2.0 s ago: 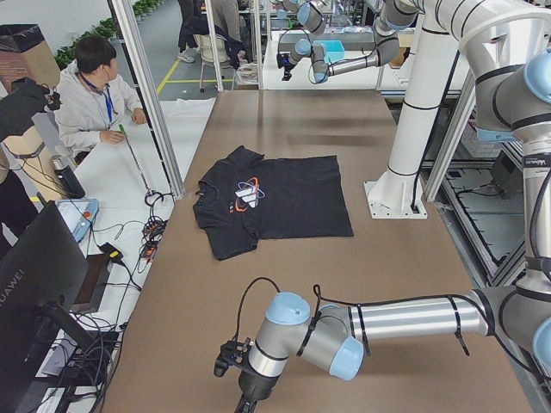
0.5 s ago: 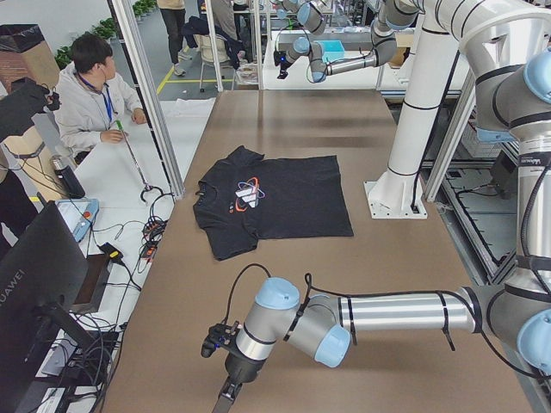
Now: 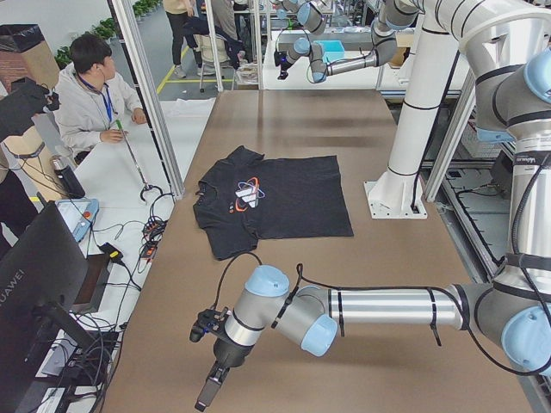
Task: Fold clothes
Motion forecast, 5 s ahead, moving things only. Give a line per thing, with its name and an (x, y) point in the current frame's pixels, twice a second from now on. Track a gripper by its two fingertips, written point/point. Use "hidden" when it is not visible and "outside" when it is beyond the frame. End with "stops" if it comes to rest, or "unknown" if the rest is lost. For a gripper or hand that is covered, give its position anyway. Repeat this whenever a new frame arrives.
left gripper: (198, 410)/(202, 407) (200, 367)/(204, 362) (203, 324)/(205, 318) (206, 285)/(206, 278) (211, 274)/(212, 267) (215, 264)/(216, 257) (216, 254)/(217, 248) (217, 244)/(219, 240) (220, 233)/(221, 230) (234, 216)/(235, 213) (244, 203)/(245, 201)
right gripper: (279, 79)/(282, 79) (271, 96)/(274, 96) (262, 113)/(266, 112) (255, 129)/(258, 127) (256, 133)/(259, 131) (258, 136)/(260, 134) stops

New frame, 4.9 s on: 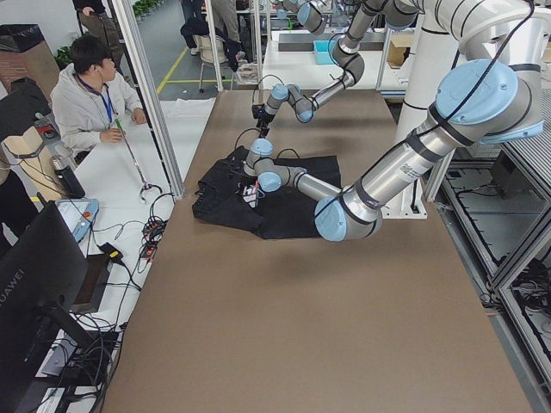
right gripper: (259, 139)/(262, 137) (259, 141)/(261, 138) (252, 146)/(254, 143) (245, 151)/(248, 148) (243, 150)/(246, 148) (242, 150)/(244, 148) (241, 148)/(243, 147) (239, 144)/(241, 143) (238, 149)/(240, 148) (238, 160)/(240, 159) (238, 169)/(240, 168)

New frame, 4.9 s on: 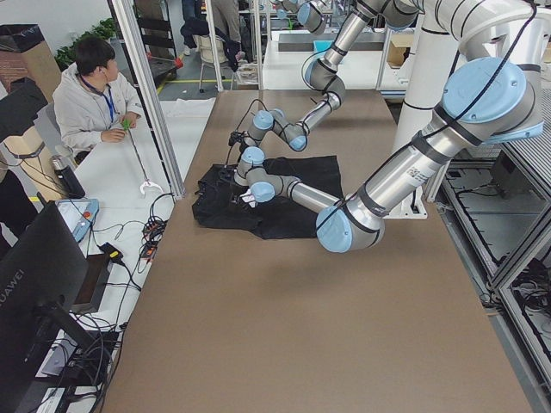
left gripper: (234, 205)/(236, 200) (236, 203)/(238, 198) (258, 210)/(259, 205) (282, 217)/(283, 212) (318, 228)/(317, 223) (345, 237)/(344, 232) (353, 241)/(352, 235) (352, 240)/(351, 235) (351, 239)/(350, 234) stops
right gripper: (238, 169)/(239, 168) (240, 171)/(242, 170) (262, 164)/(264, 162) (284, 157)/(286, 155) (306, 155)/(309, 153) (323, 155)/(326, 153) (328, 157)/(331, 154) stops

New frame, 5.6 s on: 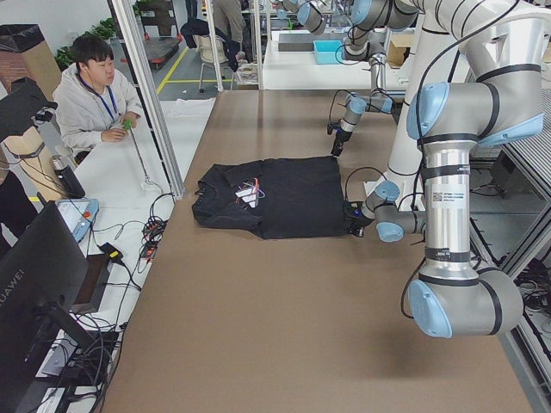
black printed T-shirt: (272, 198) (272, 198) (272, 197) (271, 195) (267, 192) (295, 192) (323, 193) (315, 197) (308, 201) (305, 201) (303, 201)
left gripper: (350, 236)/(350, 233) (350, 235)/(350, 232) (348, 229)/(348, 226) (339, 211)/(339, 209) (325, 190)/(326, 188) (352, 185)/(353, 182) (379, 180)/(380, 178) (353, 189)/(355, 187) (329, 197)/(331, 196) (311, 207)/(313, 205) (293, 217)/(295, 215)
right gripper: (332, 158)/(334, 157) (332, 157)/(334, 156) (331, 155)/(333, 154) (326, 146)/(327, 145) (317, 133)/(319, 132) (342, 126)/(343, 125) (366, 119)/(368, 118) (345, 126)/(347, 125) (326, 132)/(327, 132) (313, 139)/(315, 138) (301, 146)/(303, 145)

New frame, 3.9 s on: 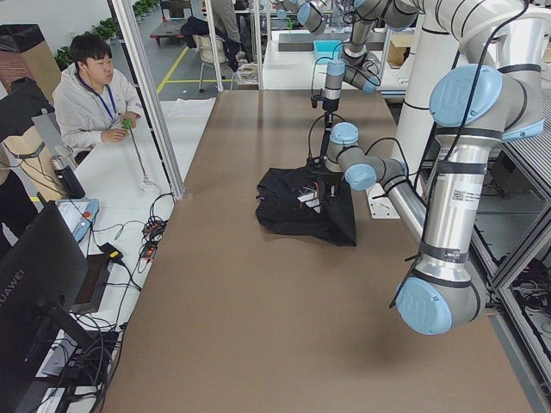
black printed T-shirt: (308, 201) (306, 201) (303, 201) (301, 200) (299, 201) (297, 202) (295, 202) (294, 202) stops
left gripper: (331, 196)/(333, 194) (313, 206)/(315, 204) (295, 216)/(298, 213) (277, 225)/(280, 223) (284, 227)/(287, 223) (294, 227)/(296, 223) (304, 228)/(305, 223) (318, 246)/(319, 240) (320, 249)/(321, 244) stops
right gripper: (327, 132)/(329, 131) (315, 138)/(317, 137) (303, 145)/(304, 144) (290, 152)/(292, 151) (288, 153)/(289, 151) stops

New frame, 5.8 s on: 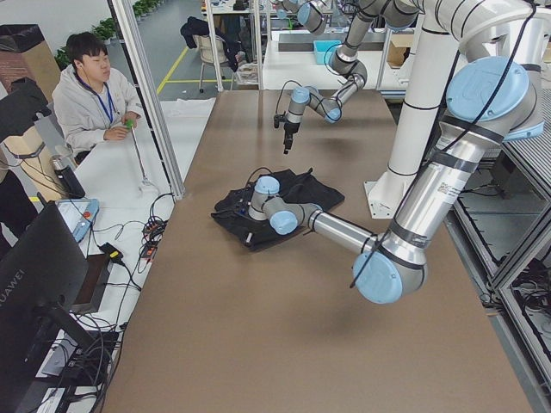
black printed T-shirt: (275, 207) (263, 205) (260, 205) (258, 205) (257, 206) (257, 206) (257, 206) (261, 205) (266, 203) (270, 201) (271, 201)
left gripper: (246, 245)/(248, 244) (217, 233)/(218, 231) (205, 231)/(208, 229) (199, 233)/(202, 229) (195, 234)/(199, 230) (197, 235)/(200, 232) (198, 236)/(200, 233) (198, 236)/(200, 234) (199, 236)/(202, 234) (201, 236)/(204, 235) (205, 235)/(208, 235)
right gripper: (284, 154)/(287, 153) (284, 154)/(287, 153) (286, 158)/(289, 158) (288, 162)/(291, 163) (291, 169)/(294, 170) (294, 173)/(297, 175) (295, 174)/(298, 175) (301, 173)/(303, 174) (309, 172)/(312, 173) (312, 171)/(315, 172) (307, 172)/(310, 173)

